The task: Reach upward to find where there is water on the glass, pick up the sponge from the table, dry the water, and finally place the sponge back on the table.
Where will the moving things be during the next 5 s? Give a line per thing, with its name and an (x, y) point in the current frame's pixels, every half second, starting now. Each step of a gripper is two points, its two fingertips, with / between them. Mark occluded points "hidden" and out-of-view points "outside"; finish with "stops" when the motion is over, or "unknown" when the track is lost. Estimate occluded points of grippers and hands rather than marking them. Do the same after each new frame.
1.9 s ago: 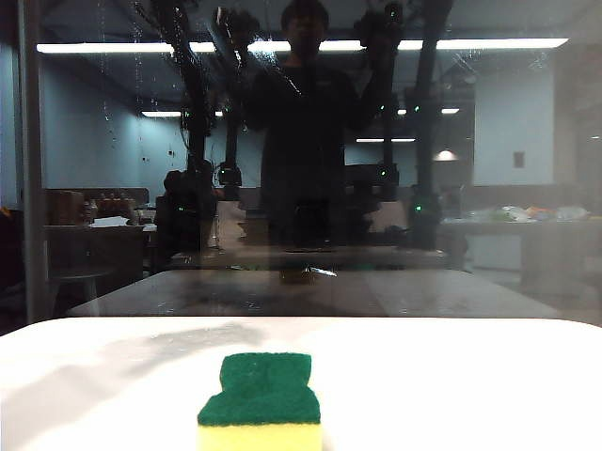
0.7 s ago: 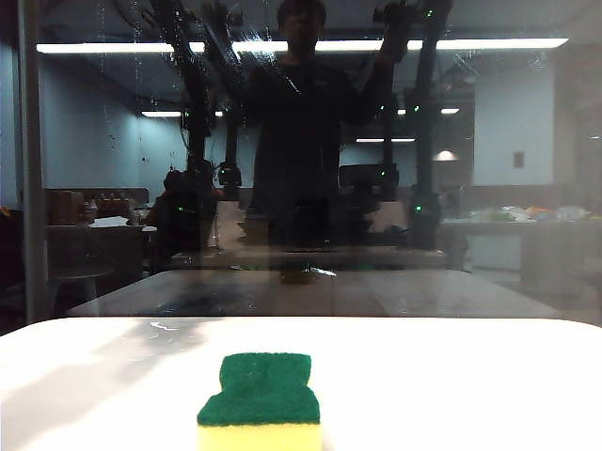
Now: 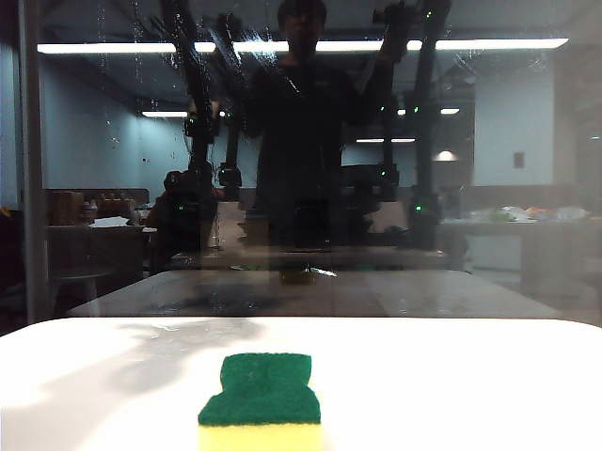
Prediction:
green and yellow sponge: (261, 402) (261, 402) (261, 402) (261, 402) (261, 402) (261, 402) (259, 404) (257, 408) (258, 409) (262, 386) (310, 133)
robot's left gripper: outside outside outside (63, 42)/(66, 34) (147, 249)/(202, 199) (185, 353)/(251, 300) (210, 391)/(282, 334) (231, 403)/(310, 361) (247, 428)/(289, 409) (259, 421)/(263, 419) (323, 103)/(326, 99)

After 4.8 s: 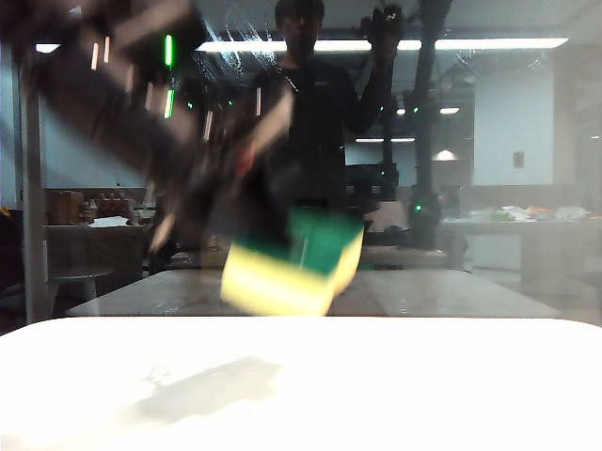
green and yellow sponge: (293, 263) (325, 28) hidden hidden hidden hidden hidden hidden hidden hidden hidden
robot's left gripper: (300, 254)/(303, 252) outside outside outside outside outside outside outside outside outside outside

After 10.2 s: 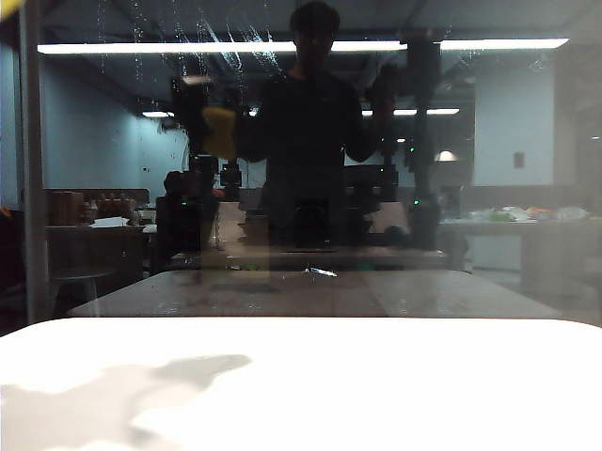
green and yellow sponge: (6, 5) (46, 139) (52, 261) (70, 347) (107, 365) (128, 340) (124, 351) (160, 374) (178, 382) stops
robot's left gripper: outside (19, 142)/(22, 138) (31, 257)/(35, 254) (67, 343)/(75, 335) (61, 392)/(107, 349) (72, 371)/(124, 323) (87, 356)/(114, 331) (91, 342)/(123, 308) (98, 261)/(129, 228) (40, 191)/(77, 178) outside/(19, 164)

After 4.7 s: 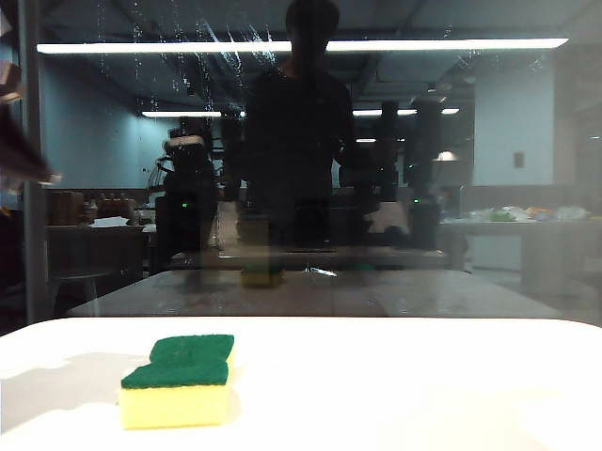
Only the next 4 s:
robot's left gripper: (23, 185)/(52, 178) outside outside outside outside outside outside stops

